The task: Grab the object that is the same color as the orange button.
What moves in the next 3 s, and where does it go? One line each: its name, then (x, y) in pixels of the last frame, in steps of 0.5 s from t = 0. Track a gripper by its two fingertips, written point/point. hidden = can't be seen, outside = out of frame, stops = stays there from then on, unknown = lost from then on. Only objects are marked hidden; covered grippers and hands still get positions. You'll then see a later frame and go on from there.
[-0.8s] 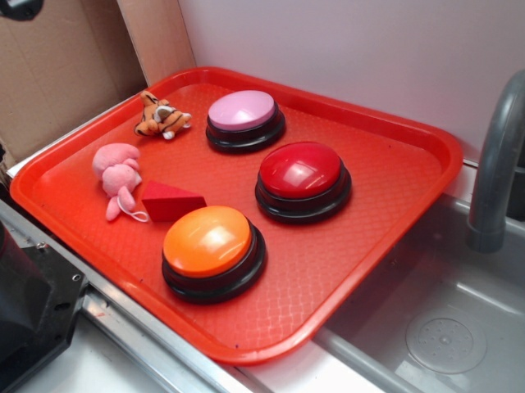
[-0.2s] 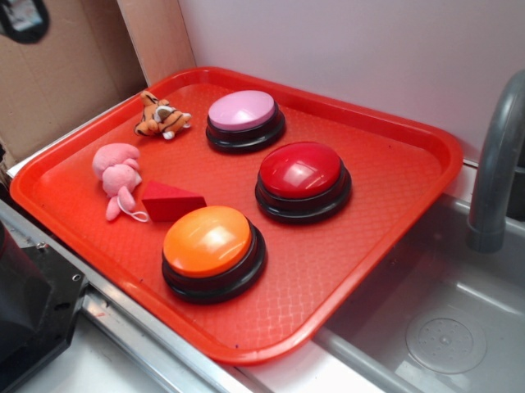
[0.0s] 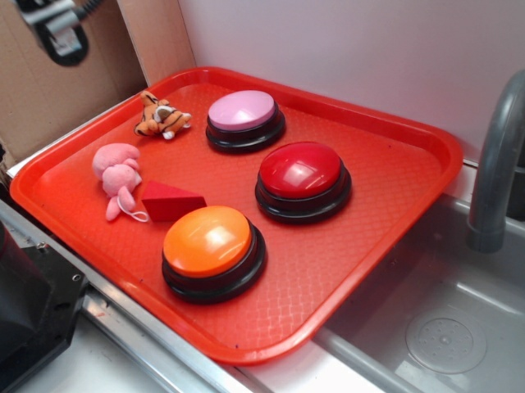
orange plush tiger: (162, 118) (162, 118) (162, 118) (167, 111) (167, 107) (165, 102) (148, 81)
robot's right gripper: (56, 39)/(79, 58) (108, 57)/(116, 88) (143, 85)/(139, 119) (165, 105)/(158, 138) (169, 107)/(164, 135) (165, 112)/(162, 129) (148, 87)/(149, 101)

